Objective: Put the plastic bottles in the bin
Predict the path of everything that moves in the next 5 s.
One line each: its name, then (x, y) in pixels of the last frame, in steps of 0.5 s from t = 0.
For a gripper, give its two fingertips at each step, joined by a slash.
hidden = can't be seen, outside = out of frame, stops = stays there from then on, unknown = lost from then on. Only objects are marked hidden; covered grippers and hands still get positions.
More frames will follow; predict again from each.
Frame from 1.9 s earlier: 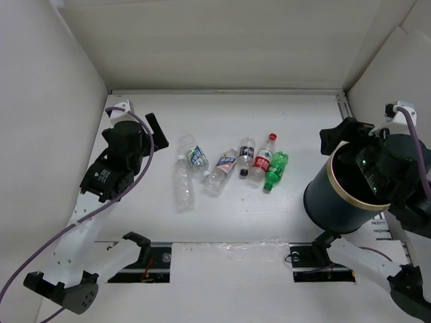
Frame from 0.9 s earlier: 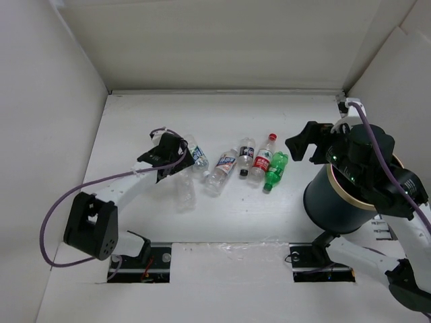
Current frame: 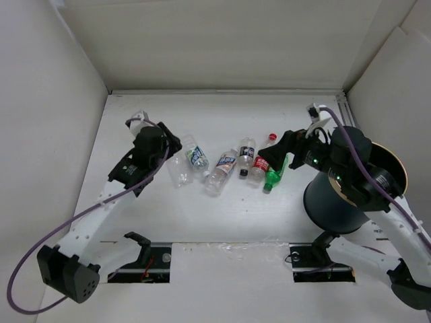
clear unlabeled bottle: (174, 159) (206, 119) (222, 115) (311, 124) (384, 152) hidden hidden hidden hidden hidden hidden
bottle with blue-green label: (195, 155) (195, 155) (195, 155) (195, 155) (195, 155) (195, 155) (195, 155) (192, 153) (191, 152) (191, 138) (194, 118)
robot's left gripper: (165, 147)/(177, 140) (209, 103)/(219, 102) (216, 101)/(227, 102) (185, 94)/(206, 84) (179, 120)/(201, 109) (175, 137)/(196, 125) (179, 160)/(199, 148) (181, 152)/(199, 139) (178, 150)/(193, 138) (183, 135)/(193, 130) (198, 88)/(209, 88)
robot's right gripper: (259, 151)/(278, 144) (210, 147)/(223, 138) (193, 138)/(200, 135) (300, 112)/(313, 119) (363, 151)/(373, 165) (366, 144)/(382, 170) (298, 130)/(320, 138) (251, 133)/(274, 130) (238, 135)/(261, 130) (227, 140)/(246, 132) (202, 129)/(220, 125)

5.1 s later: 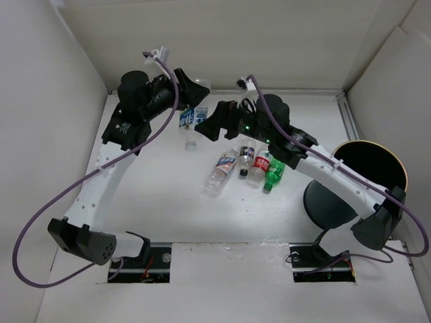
bottle with blue-green label: (195, 113) (202, 116) (281, 111) (387, 144) (355, 165) hidden hidden hidden hidden hidden hidden
bottle with blue-orange label: (222, 171) (222, 171) (222, 171) (222, 171) (222, 171) (221, 171) (217, 160) (210, 144) (218, 103) (229, 100) (274, 90)
robot's left gripper: (198, 89)/(208, 89) (199, 92)/(212, 92) (174, 93)/(198, 86) (183, 117)/(205, 112) (191, 130)/(213, 126) (214, 152)/(236, 154) (209, 160)/(223, 160) (202, 142)/(215, 141) (218, 71)/(232, 69) (225, 86)/(238, 86) (210, 85)/(233, 80)
robot's right gripper: (196, 127)/(213, 122) (179, 125)/(189, 122) (276, 97)/(290, 101) (376, 137)/(389, 153) (382, 126)/(402, 153) (359, 121)/(382, 142) (337, 122)/(361, 137) (289, 125)/(308, 125) (228, 130)/(240, 122) (208, 122)/(218, 115) (243, 98)/(255, 97)

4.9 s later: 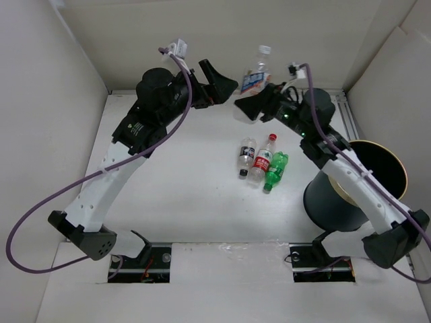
bottle with blue-orange label: (254, 85) (377, 118) (374, 154) (352, 180) (352, 180) (352, 180) hidden hidden hidden (351, 180) (352, 180)
small bottle with black cap: (246, 157) (246, 157) (246, 157) (246, 157) (246, 157) (236, 146) (237, 113) (246, 120) (272, 106) (372, 152) (367, 172)
robot's left gripper: (212, 86)/(236, 82) (211, 95)/(236, 88) (219, 116)/(243, 111) (234, 136)/(258, 135) (237, 144)/(258, 144) (224, 147)/(233, 145) (237, 99)/(248, 98) (253, 106)/(260, 107) (235, 92)/(254, 91) (253, 119)/(276, 122) (255, 133)/(278, 138)
robot's right gripper: (236, 100)/(247, 98) (349, 118)/(363, 131) (371, 135)/(391, 160) (364, 135)/(384, 158) (332, 132)/(354, 145) (318, 132)/(340, 140) (263, 138)/(275, 132) (224, 126)/(236, 118) (253, 107)/(265, 105) (358, 141)/(370, 157) (375, 146)/(391, 173)

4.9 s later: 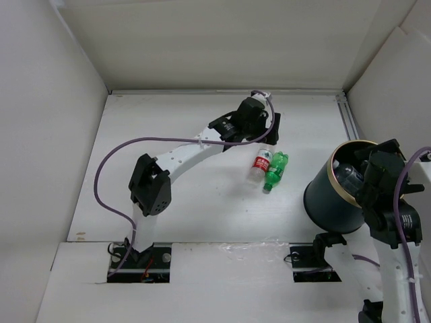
small bottle with black cap: (367, 172) hidden hidden (378, 188) (378, 188) (378, 188) hidden hidden hidden hidden hidden
bottle with red label and cap: (262, 160) (262, 160) (249, 152) (238, 123) (238, 116) (247, 111) (339, 123) (377, 157) (372, 162) stops
green bottle: (275, 171) (275, 171) (275, 171) (275, 171) (275, 171) (275, 171) (275, 171) (275, 171) (275, 171) (275, 171) (266, 155)
robot's left gripper: (254, 133)/(278, 138) (256, 143)/(278, 148) (250, 146)/(256, 147) (232, 122)/(239, 121) (241, 94)/(248, 95) (235, 101)/(255, 101) (219, 103)/(244, 101) (240, 130)/(264, 133) (257, 151)/(280, 155) (266, 153)/(288, 158) (272, 157)/(284, 159)
robot's right gripper: (373, 147)/(389, 174) (357, 140)/(375, 161) (331, 138)/(352, 151) (269, 142)/(283, 139) (223, 147)/(231, 137) (223, 123)/(227, 120) (329, 107)/(338, 115) (385, 143)/(396, 167) (382, 143)/(396, 171) (350, 134)/(371, 153) (333, 135)/(356, 147)

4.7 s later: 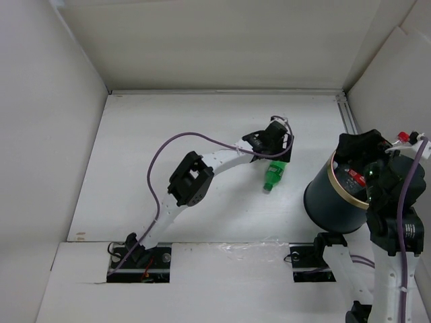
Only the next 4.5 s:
green bottle: (275, 171) (259, 143) (247, 123) (252, 130) (292, 119) (346, 138) (363, 168) hidden (349, 164) (349, 164)
robot's left gripper: (271, 155)/(288, 158) (258, 153)/(270, 154) (251, 93)/(262, 96) (254, 107)/(264, 111) (223, 97)/(246, 97) (205, 116)/(229, 116) (199, 126)/(224, 126) (184, 128)/(212, 127) (180, 139)/(206, 148) (179, 165)/(201, 177)
robot's right gripper: (343, 134)/(365, 150) (310, 138)/(330, 143) (264, 144)/(271, 137) (228, 133)/(233, 126) (267, 112)/(278, 110) (356, 130)/(369, 144) (373, 140)/(391, 166) (339, 118)/(362, 137) (233, 161)/(258, 157) (235, 190)/(258, 183)

